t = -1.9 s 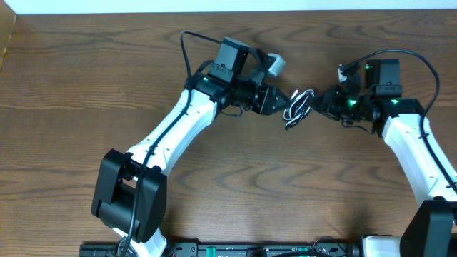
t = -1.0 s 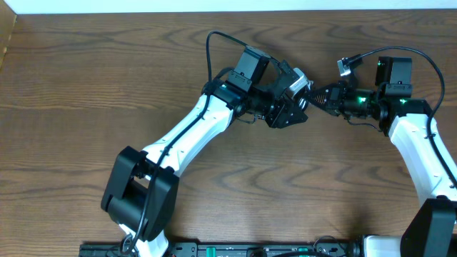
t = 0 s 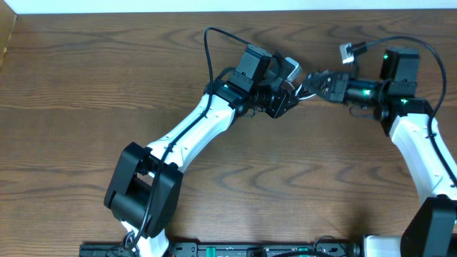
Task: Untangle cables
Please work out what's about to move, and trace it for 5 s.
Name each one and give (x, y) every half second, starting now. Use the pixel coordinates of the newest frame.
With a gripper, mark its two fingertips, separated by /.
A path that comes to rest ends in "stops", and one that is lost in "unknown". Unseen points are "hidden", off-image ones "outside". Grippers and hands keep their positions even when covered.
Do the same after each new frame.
white cable: (300, 94) (301, 101) (303, 109) (304, 117) (314, 119) (320, 123) (314, 110) (311, 100) (311, 100) (311, 99) (297, 94)
black cable: (294, 97) (299, 104) (304, 111) (309, 119) (319, 121) (326, 122) (316, 110) (310, 102) (309, 101) (309, 100) (296, 97)
black cable: (294, 97) (300, 104) (306, 112) (311, 119) (321, 121) (327, 122) (316, 110) (310, 102) (309, 101) (309, 100) (296, 98)
robot's left gripper: (289, 96)/(298, 103) (287, 97)/(295, 103) (267, 84)/(274, 88) (263, 85)/(270, 87) (263, 86)/(271, 88) (275, 94)/(284, 96) (286, 100)/(293, 106) (295, 106)/(302, 119) (299, 99)/(310, 115) (305, 105)/(309, 110) (293, 96)/(294, 97)
robot's right gripper: (305, 80)/(305, 80) (318, 65)/(318, 65) (318, 83)/(318, 83) (312, 99)/(312, 99) (328, 114)/(331, 115) (336, 121)/(336, 121) (321, 103)/(321, 103) (320, 91)/(320, 91) (317, 89)/(317, 89) (316, 89)/(316, 89) (316, 94)/(324, 103)

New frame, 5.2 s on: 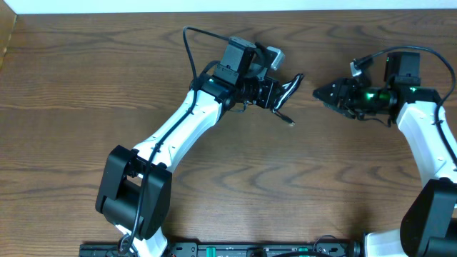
white cable: (288, 91) (286, 99) (286, 93) (287, 88) (289, 82) (293, 75) (282, 78) (270, 88) (269, 89) (274, 84) (279, 79)
black cable: (287, 96) (286, 102) (286, 98) (287, 92) (287, 87) (286, 82) (286, 88) (280, 97) (279, 99) (284, 96) (289, 94)
black cable: (287, 98) (286, 104) (286, 99) (286, 94) (292, 88) (302, 82) (306, 90) (292, 101) (285, 102) (289, 100) (293, 98)
robot's left gripper: (283, 91)/(284, 91) (284, 90)/(285, 90) (285, 85)/(286, 85) (287, 81)/(288, 81) (283, 82)/(283, 81) (253, 83)/(254, 83) (247, 88)/(248, 88) (251, 83)/(252, 83) (275, 66)/(276, 67) (283, 60)/(284, 59) (285, 61)/(286, 61)
robot's right gripper: (314, 93)/(323, 101) (297, 89)/(306, 91) (289, 89)/(298, 90) (285, 88)/(294, 89) (288, 91)/(288, 91) (343, 77)/(343, 77) (381, 85)/(381, 85) (360, 93)/(377, 104) (330, 85)/(349, 89) (300, 81)/(315, 83) (273, 75)/(279, 78)

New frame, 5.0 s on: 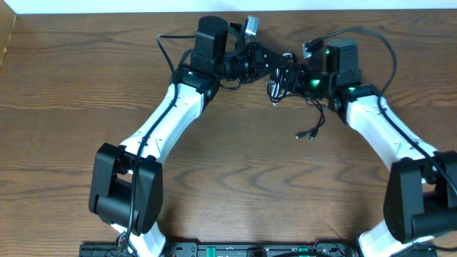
white cable: (279, 79) (274, 85) (261, 97) (264, 99) (280, 79) (292, 59) (294, 54) (296, 58) (280, 72) (264, 91) (253, 98)
black cable: (289, 94) (282, 95) (268, 99) (270, 98) (285, 85) (295, 68) (293, 70) (293, 74) (280, 83) (271, 94) (260, 97)
black cable: (293, 98) (287, 97) (276, 98) (276, 98) (285, 94) (292, 88) (292, 93) (291, 93) (308, 96) (331, 98) (288, 106)
robot's left gripper: (285, 61)/(286, 61) (266, 77)/(267, 76) (235, 84)/(236, 84) (248, 80)/(249, 80) (280, 59)/(281, 59) (290, 28)/(290, 28) (291, 24)/(292, 23) (290, 27)/(291, 26) (225, 53)/(226, 53) (207, 64)/(208, 64) (200, 65)/(202, 65)
robot's right gripper: (273, 75)/(279, 78) (288, 85)/(288, 85) (347, 73)/(347, 73) (362, 79)/(370, 84) (322, 84)/(340, 88) (299, 88)/(316, 88) (298, 75)/(310, 74) (288, 86)/(288, 86) (344, 77)/(344, 77) (404, 85)/(404, 85) (441, 112)/(441, 112)

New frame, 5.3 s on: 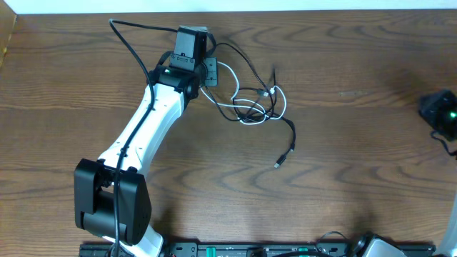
white cable: (246, 101) (241, 114) (235, 123) (236, 123) (243, 117) (258, 108) (256, 116) (245, 120) (243, 123) (246, 116) (302, 82)
black cable: (255, 99) (252, 104) (247, 104) (244, 103) (255, 96) (265, 68) (264, 64) (252, 66) (250, 68) (248, 69) (240, 78)
black cable: (265, 111) (266, 112) (266, 114) (266, 114) (264, 111) (259, 99) (259, 104) (255, 106) (254, 107) (260, 105) (305, 93)
robot's left gripper: (201, 66)/(211, 66) (216, 65)/(240, 70) (246, 100)/(265, 114) (266, 119)/(269, 121) (273, 45)/(274, 46) outside outside outside outside outside (212, 9)/(214, 9)
robot's right gripper: (416, 95)/(425, 104) (364, 84)/(384, 96) (362, 86)/(382, 97) (361, 87)/(382, 99) (352, 86)/(373, 96) (309, 77)/(330, 80) (275, 90)/(295, 90) (267, 88)/(281, 88) (246, 94)/(256, 97) (254, 103)/(254, 103) (328, 53)/(328, 53)

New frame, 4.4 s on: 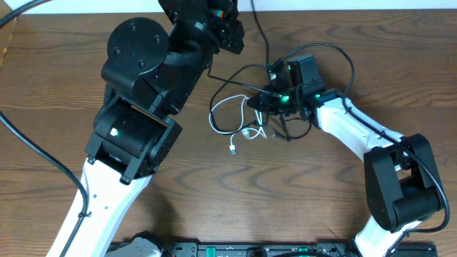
white cable: (239, 121) (293, 88) (335, 60) (333, 57) (332, 64) (332, 70) (331, 73) (330, 81) (321, 88) (306, 88) (290, 86)
black cable: (248, 68) (247, 75) (212, 89) (206, 95) (225, 101) stops
black cable: (254, 106) (298, 94) (326, 89) (325, 87) (324, 88) (325, 89) (324, 89) (301, 81) (263, 52) (255, 50) (254, 55)
robot's left gripper: outside (219, 4)/(221, 4) (195, 33)/(197, 33) (230, 56)/(244, 60) (258, 55)/(278, 58) (286, 62)/(303, 50) (302, 69)/(307, 65) (292, 33)/(293, 32) outside outside outside
robot's right gripper: (250, 102)/(250, 102) (316, 63)/(316, 63) (348, 29)/(348, 29) (348, 33)/(348, 33) (349, 37)/(349, 37) (350, 42)/(350, 42) (350, 45)/(350, 45) (357, 56)/(357, 56) (344, 70)/(344, 70) (319, 58)/(319, 58) (275, 49)/(275, 49)

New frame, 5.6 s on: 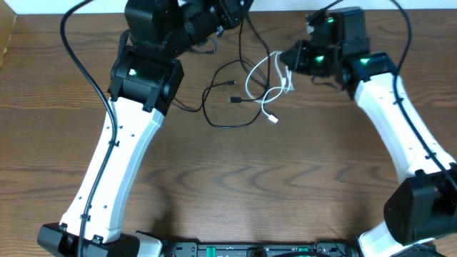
white cable: (271, 84) (349, 61) (427, 65) hidden hidden hidden hidden hidden hidden hidden hidden
black cable: (252, 61) (240, 74) (245, 79) (254, 78) (261, 76) (273, 79) (282, 84) (283, 91) (285, 100) (285, 103) (285, 106)
robot's left gripper: outside (244, 30)/(245, 30) (260, 52)/(261, 52) (271, 58)/(272, 58) (271, 58)/(272, 59) (285, 55)/(286, 55) (303, 60)/(304, 61) (307, 73)/(308, 74) (317, 84)/(317, 85) (310, 84)/(310, 85) (309, 84)/(310, 85)
robot's right gripper: (284, 55)/(284, 55) (381, 29)/(381, 29) outside outside outside outside (389, 26)/(406, 37) (354, 34)/(374, 42) (331, 36)/(351, 43) (331, 75)/(354, 60) (334, 88)/(352, 66)

